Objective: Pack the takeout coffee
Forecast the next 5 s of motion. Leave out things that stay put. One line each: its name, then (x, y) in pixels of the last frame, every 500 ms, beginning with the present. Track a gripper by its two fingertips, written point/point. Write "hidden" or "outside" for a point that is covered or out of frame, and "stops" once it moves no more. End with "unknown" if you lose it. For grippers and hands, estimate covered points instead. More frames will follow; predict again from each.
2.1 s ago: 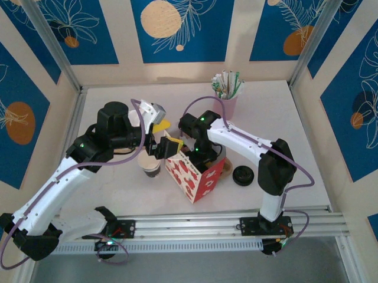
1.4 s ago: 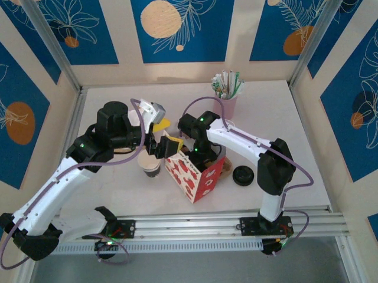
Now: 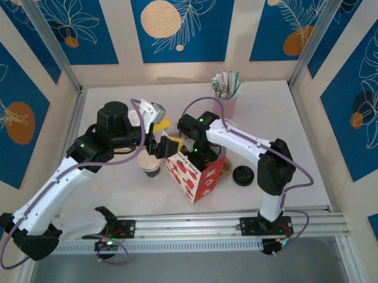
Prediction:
robot's left gripper: (171, 125)/(183, 142) (171, 125)/(183, 142) (171, 125)/(183, 142) (171, 125)/(183, 142) (172, 125)/(183, 142) (171, 126)/(183, 143) (169, 127)/(182, 143) (167, 129)/(179, 143) (165, 129)/(175, 140) (162, 128)/(172, 140) (159, 127)/(171, 141)
robot's right gripper: (189, 175)/(204, 166) (188, 175)/(205, 165) (188, 175)/(205, 165) (188, 175)/(205, 164) (189, 174)/(206, 163) (189, 172)/(207, 161) (189, 168)/(207, 157) (188, 165)/(207, 154) (188, 161)/(208, 150) (190, 158)/(210, 146) (192, 154)/(211, 143)

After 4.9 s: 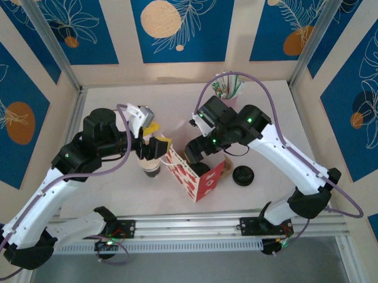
robot's left gripper: (160, 127)/(171, 141) (156, 126)/(169, 142) (148, 127)/(161, 144) (133, 128)/(152, 141) (118, 134)/(142, 141) (113, 141)/(137, 145) (112, 145)/(136, 145) (118, 154)/(138, 151) (126, 159)/(139, 156) (137, 142)/(147, 139) (153, 115)/(165, 113)
robot's right gripper: (191, 155)/(210, 144) (198, 150)/(215, 140) (215, 144)/(232, 134) (234, 138)/(258, 132) (245, 133)/(267, 136) (245, 133)/(265, 140) (245, 134)/(264, 143) (244, 139)/(263, 151) (243, 143)/(260, 155) (242, 123)/(259, 134) (233, 94)/(244, 99)

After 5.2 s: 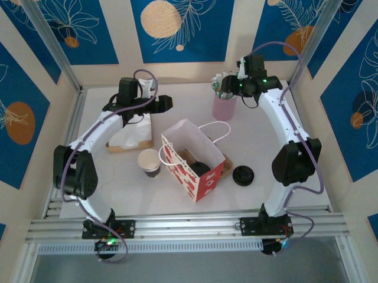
white wrapped straw: (227, 90) (227, 90) (227, 90) (227, 90) (227, 88) (232, 81) (225, 97) (217, 115) (204, 129) (194, 137) (188, 142)
robot's left gripper: (162, 104)/(173, 102) (167, 105)/(176, 103) (167, 104)/(176, 103) (166, 103)/(175, 101) (162, 101)/(172, 101) (155, 104)/(165, 105) (142, 113)/(153, 115) (133, 130)/(145, 132) (132, 140)/(144, 141) (134, 141)/(146, 142) (135, 140)/(147, 143)
robot's right gripper: (225, 86)/(236, 88) (228, 83)/(236, 83) (231, 83)/(234, 83) (230, 79)/(231, 79) (232, 72)/(233, 72) (244, 62)/(245, 62) (258, 77)/(259, 77) (244, 102)/(244, 102) (223, 114)/(223, 114) (205, 120)/(206, 120) (195, 126)/(195, 125)

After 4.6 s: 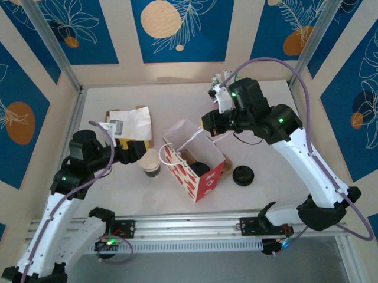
white wrapped straw: (191, 139) (187, 143) (183, 144) (181, 146) (187, 155) (191, 161) (193, 162) stops
robot's left gripper: (135, 140)/(147, 142) (136, 142)/(147, 144) (138, 142)/(149, 144) (138, 143)/(149, 144) (136, 142)/(148, 142) (135, 144)/(147, 143) (127, 144)/(143, 142) (116, 147)/(133, 143) (109, 144)/(130, 137) (119, 130)/(139, 126) (126, 118)/(135, 116)
robot's right gripper: (202, 122)/(202, 122) (192, 127)/(192, 127) (185, 133)/(185, 132) (179, 132)/(179, 132) (174, 138)/(176, 137) (172, 139)/(180, 135) (180, 131)/(197, 122) (189, 122)/(208, 114) (173, 92)/(194, 92) (165, 87)/(183, 90) (162, 99)/(180, 99)

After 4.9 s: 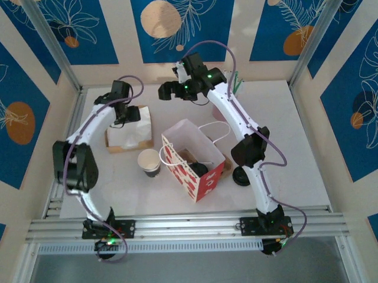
white paper napkin: (130, 127) (130, 127) (130, 127) (130, 127) (130, 126) (130, 125) (130, 123) (130, 122) (130, 120) stops
robot's left gripper: (123, 119)/(135, 117) (128, 118)/(136, 117) (126, 124)/(134, 123) (127, 126)/(134, 126) (131, 126)/(132, 126) (131, 126)/(131, 126) (130, 124)/(130, 124) (129, 117)/(129, 117) (128, 108)/(128, 108) (128, 107)/(128, 107) (129, 119)/(129, 119)

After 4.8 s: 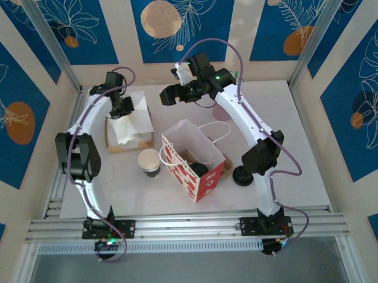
white paper napkin: (130, 117) (130, 119) (130, 121) (131, 123) (130, 121) (130, 117) (130, 108) (129, 103) (127, 99) stops
white paper napkin: (132, 117) (133, 119) (133, 121) (133, 123) (133, 121) (133, 116) (133, 107) (131, 103) stops
robot's left gripper: (127, 112)/(127, 112) (129, 120)/(130, 120) (129, 120)/(130, 120) (129, 120)/(130, 119) (130, 120)/(130, 120) (127, 113)/(127, 113) (125, 105)/(125, 105) (121, 100)/(121, 100) (124, 97)/(124, 97) (126, 97)/(126, 97) (127, 97)/(127, 97)
robot's right gripper: (162, 101)/(177, 98) (161, 103)/(176, 101) (161, 104)/(175, 101) (161, 104)/(175, 102) (161, 104)/(175, 102) (161, 105)/(175, 102) (154, 108)/(167, 103) (135, 112)/(147, 102) (124, 116)/(138, 102) (128, 115)/(141, 101) (130, 113)/(138, 104)

